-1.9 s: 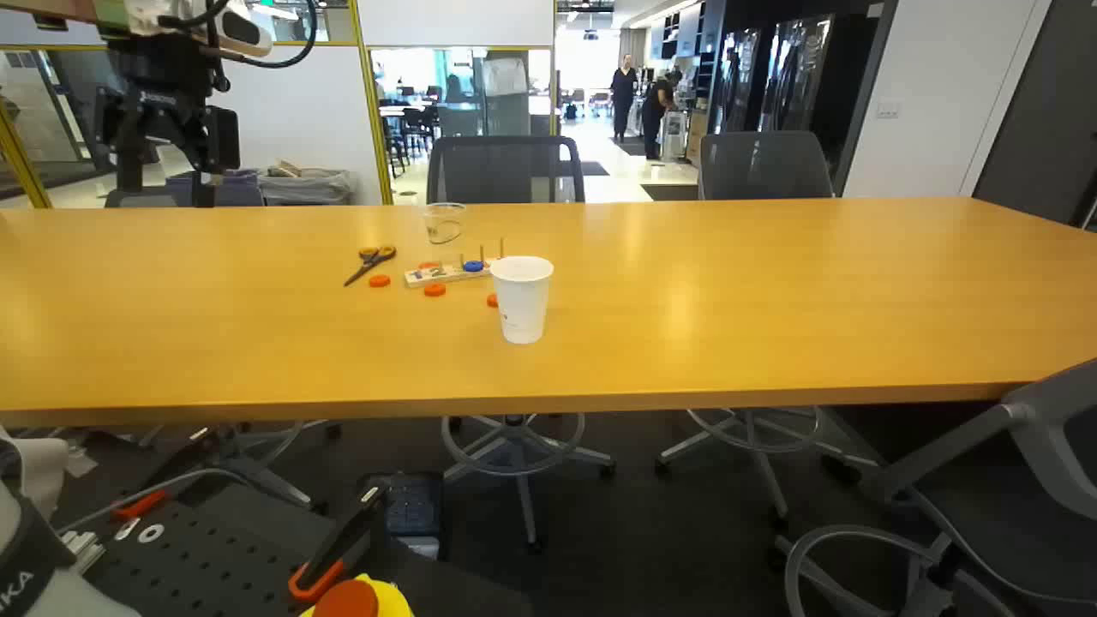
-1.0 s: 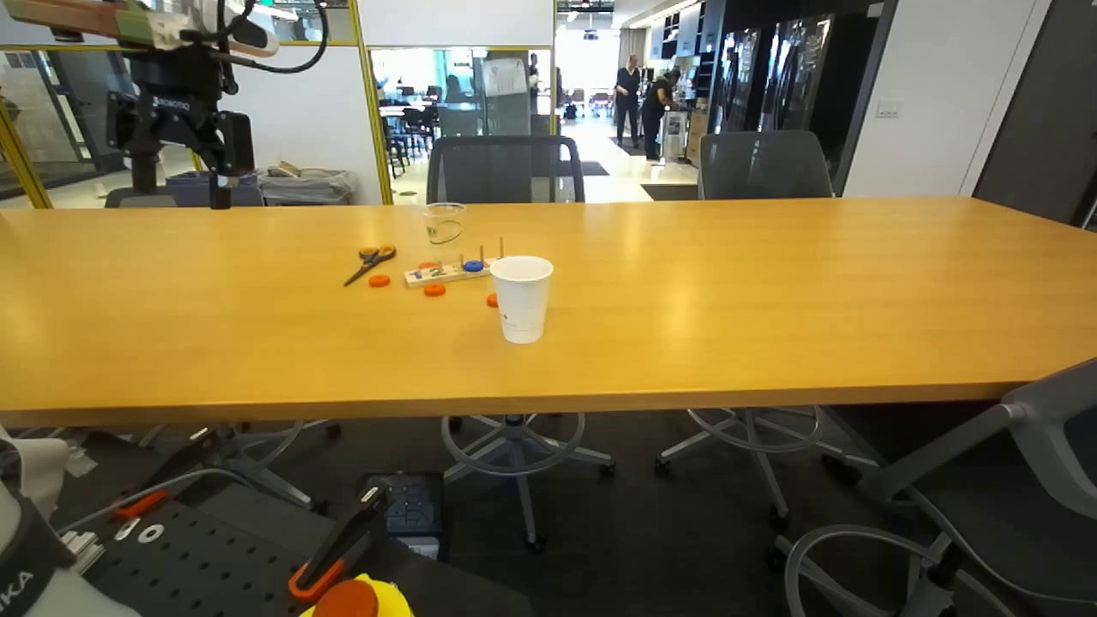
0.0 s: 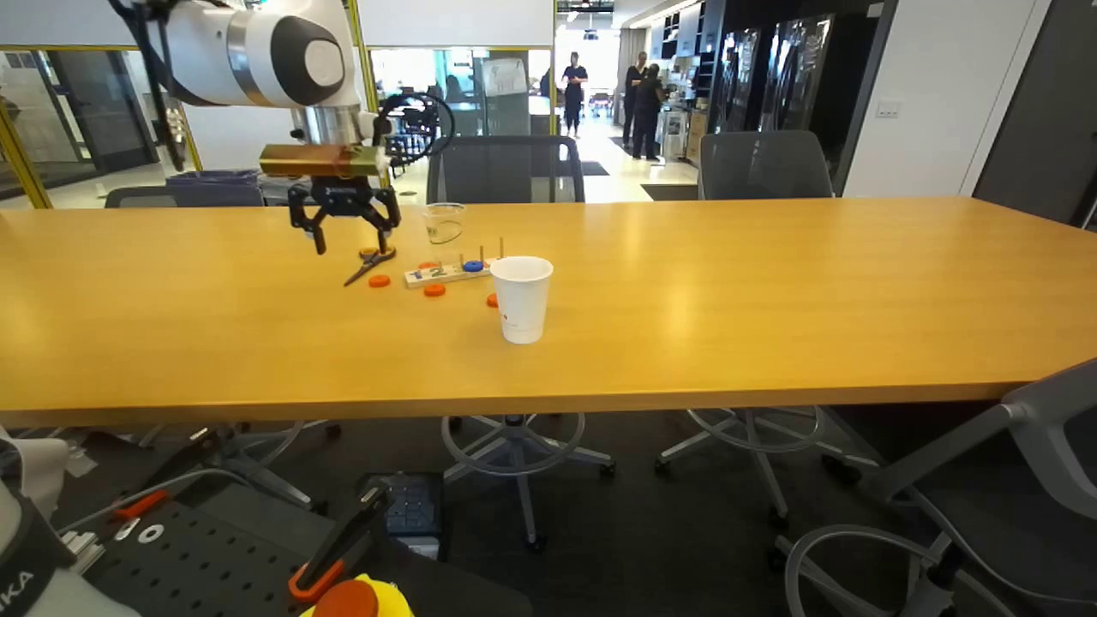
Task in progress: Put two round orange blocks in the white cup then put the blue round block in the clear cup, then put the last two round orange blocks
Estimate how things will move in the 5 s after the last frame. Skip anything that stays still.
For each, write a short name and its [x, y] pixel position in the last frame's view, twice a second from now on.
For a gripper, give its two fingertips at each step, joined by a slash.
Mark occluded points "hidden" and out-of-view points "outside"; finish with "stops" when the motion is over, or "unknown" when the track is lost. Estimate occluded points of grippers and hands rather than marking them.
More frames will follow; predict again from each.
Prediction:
round orange block: [434, 290] [434, 290] [434, 290] [434, 290] [434, 290] [438, 290] [447, 278] [461, 258] [479, 243] [496, 229] [500, 248]
gripper: [382, 252]/[325, 253] [428, 275]/[375, 278] [456, 283]/[407, 287] [467, 286]/[419, 291] [464, 288]/[417, 294] [455, 289]/[423, 293] [456, 288]/[434, 290] [480, 238]/[458, 239] [504, 216]/[483, 215] [512, 234]/[495, 231] [516, 255]/[500, 250]

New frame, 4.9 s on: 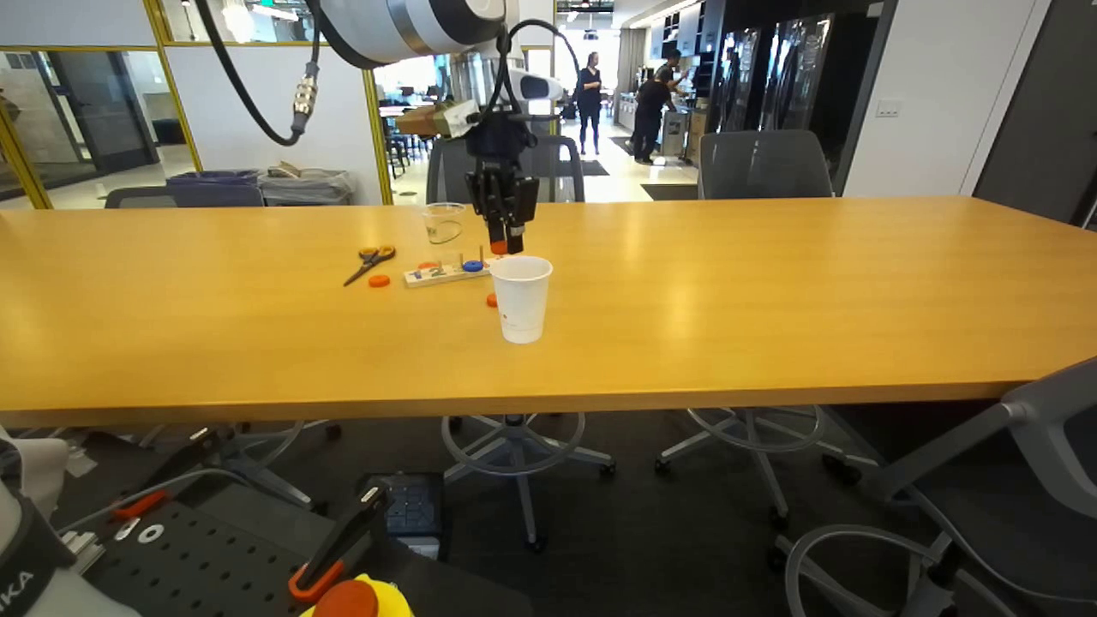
gripper: [516, 252]/[501, 248] [514, 264]/[499, 259] [520, 269]/[506, 264] [531, 265]/[514, 259] [534, 243]/[501, 233] [487, 223]/[443, 216] [474, 256]/[420, 251] [488, 278]/[435, 279] [511, 287]/[461, 291] [523, 290]/[474, 294] [525, 294]/[475, 297]

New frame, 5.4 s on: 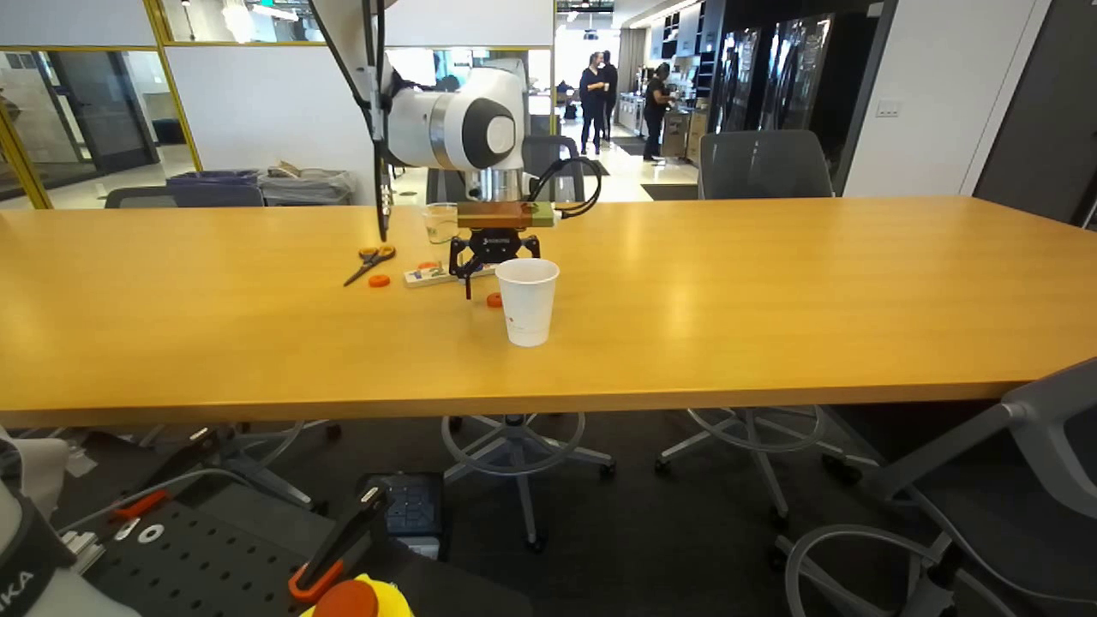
round orange block: [497, 300] [496, 299] [494, 278] [494, 229] [499, 213] [503, 238] [509, 262] [524, 267] [535, 269] hidden hidden
gripper: [521, 296]/[471, 299] [507, 301]/[484, 302] [508, 286]/[486, 286] [506, 224]/[482, 221] [514, 212]/[488, 208] [513, 242]/[488, 236] [524, 270]/[501, 263] [539, 270]/[517, 263] [554, 272]/[524, 264] [553, 258]/[503, 246] [487, 240]/[437, 228]

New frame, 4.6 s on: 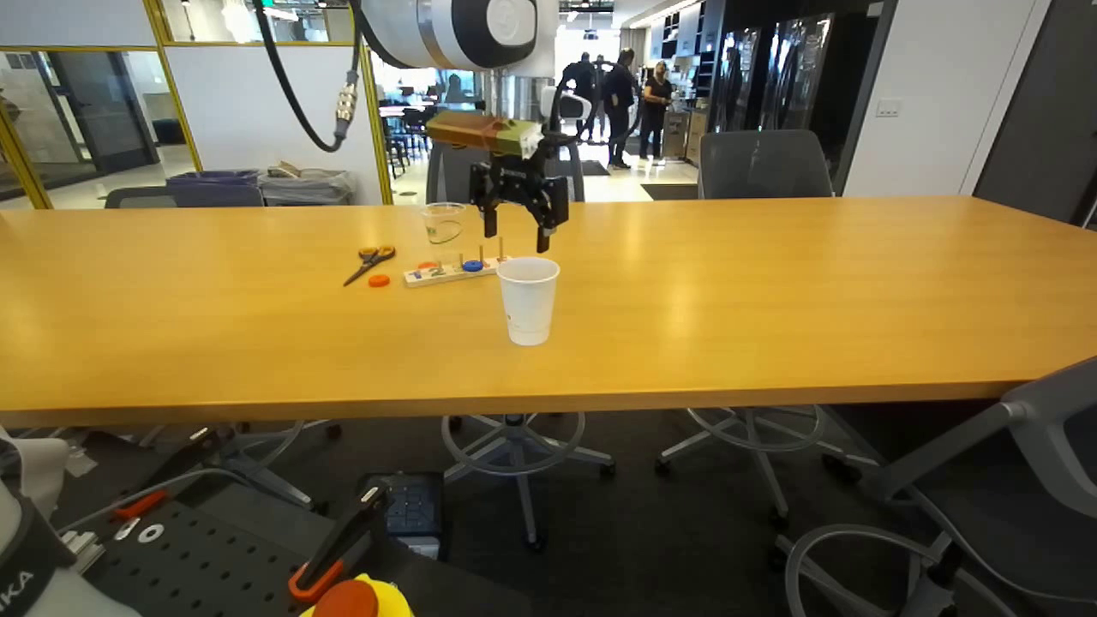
gripper: [542, 252]/[493, 239] [473, 242]/[421, 231] [445, 253]/[389, 253] [466, 247]/[415, 252] [476, 258]/[429, 264] [485, 259]/[441, 265] [493, 261]/[449, 266] [498, 264]/[454, 268] [501, 266]/[458, 271] [498, 267]/[469, 270] [495, 266]/[475, 268]

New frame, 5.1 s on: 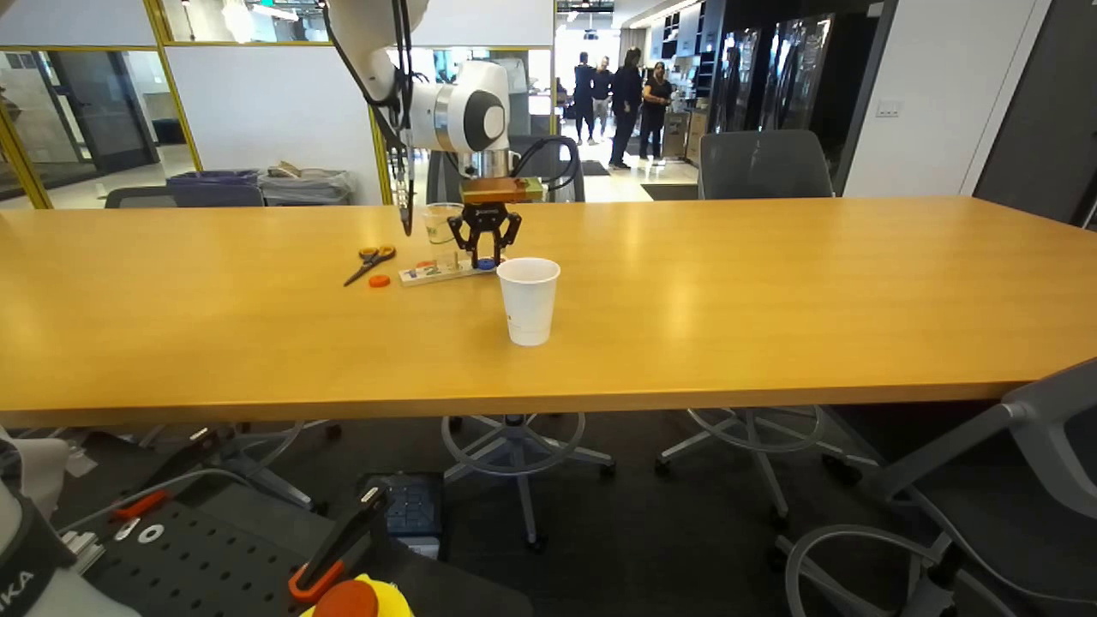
round blue block: [485, 264] [489, 242] [466, 220] [431, 198] [425, 198] [430, 207] [439, 237] [447, 252] stops
gripper: [497, 265]/[477, 268] [508, 247]/[488, 251] [475, 206]/[454, 209] [440, 194]/[418, 195] [437, 201]/[416, 201] [442, 202]/[422, 203] [451, 208]/[428, 208] [460, 198]/[416, 197] [439, 193]/[394, 188] [399, 223]/[353, 213] [375, 243]/[331, 229]

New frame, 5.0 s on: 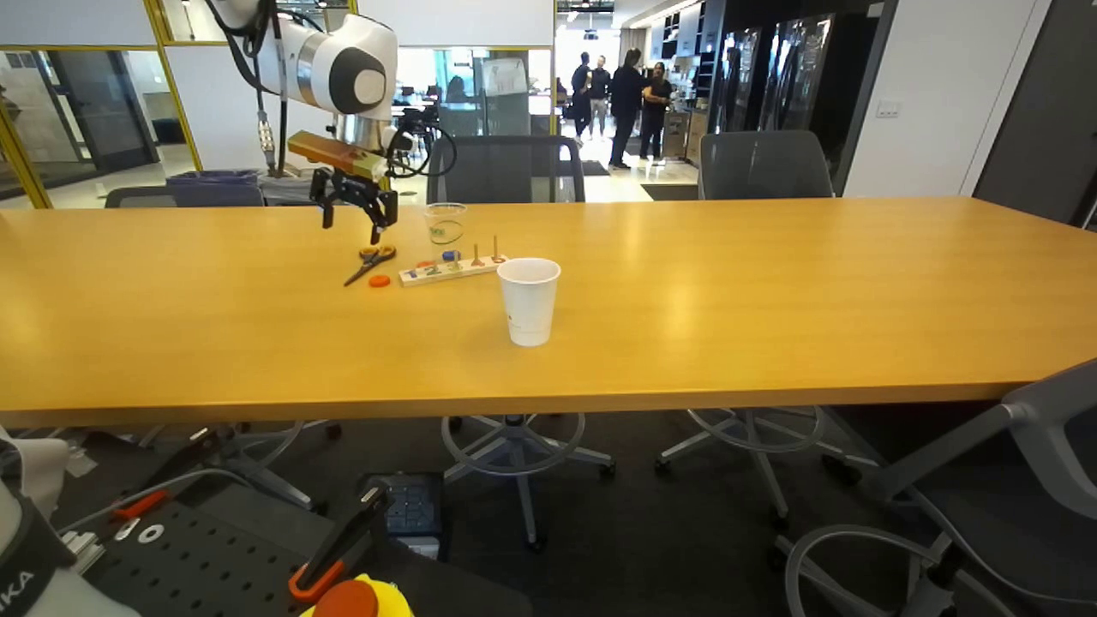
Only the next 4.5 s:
gripper: [375, 243]/[331, 229] [380, 261]/[333, 250] [403, 266]/[356, 263] [423, 259]/[378, 259] [438, 263]/[393, 266] stops

